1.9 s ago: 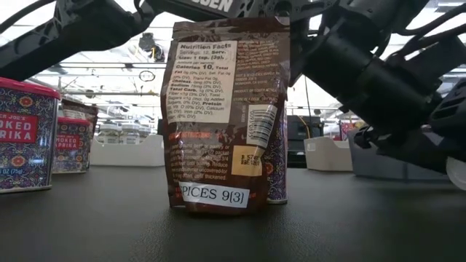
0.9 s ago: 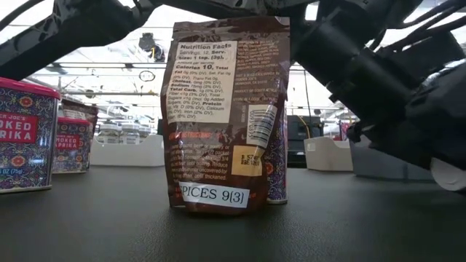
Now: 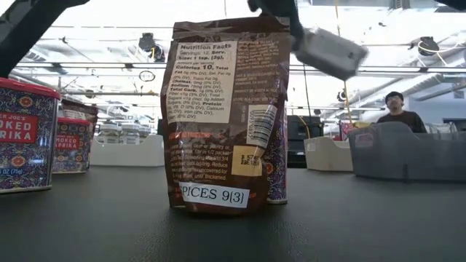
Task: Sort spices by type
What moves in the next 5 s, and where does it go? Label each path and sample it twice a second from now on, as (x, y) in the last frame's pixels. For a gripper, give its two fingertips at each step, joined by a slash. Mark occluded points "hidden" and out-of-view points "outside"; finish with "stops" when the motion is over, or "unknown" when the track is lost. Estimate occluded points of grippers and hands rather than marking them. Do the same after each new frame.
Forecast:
glass spice jar with white lid: (331, 54) (324, 39) (317, 24) (310, 14) (307, 13) hidden hidden hidden hidden hidden (150, 126)
left gripper: (294, 49)/(304, 32) (287, 34)/(298, 20) (281, 18)/(292, 7) (276, 7)/(289, 0) (249, 12)/(263, 7) (204, 24)/(215, 17) (190, 27)/(202, 22) (182, 36)/(192, 32) (171, 53)/(181, 51) (156, 82)/(166, 83) (144, 109)/(155, 111)

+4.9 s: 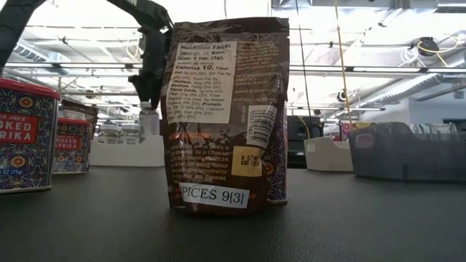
glass spice jar with white lid: (149, 123) (151, 136) (151, 143) stops
left gripper: (144, 106)/(154, 108) (146, 118)/(157, 121) (144, 123)/(157, 124) (156, 76)/(165, 80) (191, 27)/(218, 11) (195, 23)/(219, 16) (176, 31)/(183, 25) (149, 14)/(154, 6) outside outside outside
right gripper: outside outside outside outside outside (325, 2)/(357, 7) (342, 15)/(362, 22) (355, 4)/(379, 16) (345, 2)/(366, 16) (346, 3)/(367, 17) (346, 4)/(369, 18)

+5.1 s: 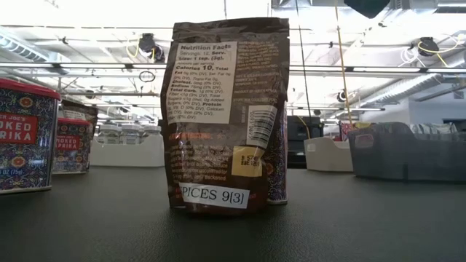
orange and brown seasoning pouch: hidden hidden hidden (122, 46) hidden hidden (277, 71) (277, 71) (290, 72) (313, 77) (328, 83)
left gripper: outside outside (39, 30)/(77, 18) (151, 34)/(161, 35) (239, 52)/(246, 50) (259, 58)/(266, 55) (265, 60)/(272, 56) (262, 61)/(273, 55) (247, 62)/(264, 55) (223, 62)/(240, 57) (204, 64)/(221, 58)
right gripper: (347, 4)/(369, 18) (353, 0)/(371, 13) outside outside (334, 22)/(328, 12) (300, 34)/(294, 23) (285, 56)/(277, 44) (283, 70)/(276, 60) (291, 71)/(288, 66) (311, 74)/(308, 70) (328, 79)/(325, 76)

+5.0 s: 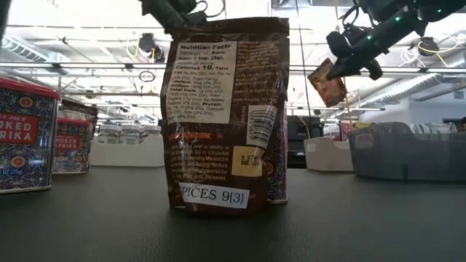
orange and brown seasoning pouch: (328, 83) (324, 97) (328, 112) (325, 126) (322, 137) (322, 142) (323, 144) (328, 144) stops
left gripper: (204, 64)/(221, 58) (194, 70)/(210, 64) (189, 71)/(206, 65) stops
right gripper: (328, 79)/(325, 76) (323, 92)/(320, 89) (329, 106)/(326, 102) (325, 120)/(323, 116) (321, 129)/(319, 126) (315, 129)/(312, 123) (307, 114)/(301, 106) (300, 83)/(293, 77) (271, 64)/(262, 57) (261, 86)/(250, 79) (256, 122)/(245, 116)

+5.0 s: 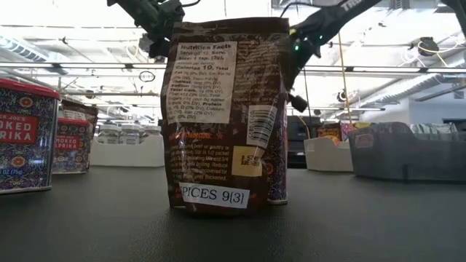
orange and brown seasoning pouch: hidden hidden hidden hidden hidden hidden (277, 88) (297, 86) (321, 84) (337, 88) (342, 102)
right gripper: (256, 122)/(245, 116) (258, 132)/(245, 127) (258, 140)/(246, 137) (257, 142)/(248, 139) (255, 143)/(251, 140) (259, 131)/(256, 128) (282, 85)/(277, 83) (303, 74)/(299, 72) (324, 72)/(319, 70) (338, 75)/(333, 74) (341, 89)/(336, 88)

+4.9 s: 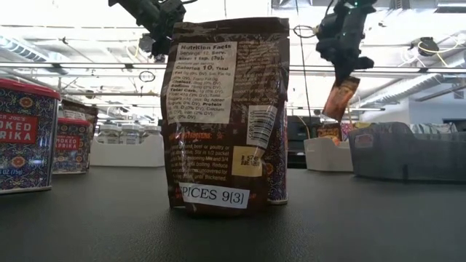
orange and brown seasoning pouch: (340, 99) (348, 116) (343, 131) (342, 142) stops
left gripper: (188, 74)/(205, 68) (188, 74)/(205, 68) (188, 74)/(205, 68) (188, 74)/(205, 68) (188, 74)/(205, 68) (188, 74)/(205, 68) (186, 73)/(203, 66) (178, 74)/(192, 65) (164, 80)/(174, 68) (150, 86)/(157, 71) (152, 87)/(158, 71)
right gripper: (340, 85)/(336, 84) (344, 103)/(339, 103) (336, 120)/(331, 119) (336, 131)/(332, 130) (334, 133)/(326, 132) (328, 122)/(318, 121) (303, 96)/(292, 94) (274, 89)/(261, 86) (257, 102)/(242, 100) (240, 116)/(224, 114) (234, 127)/(218, 125)

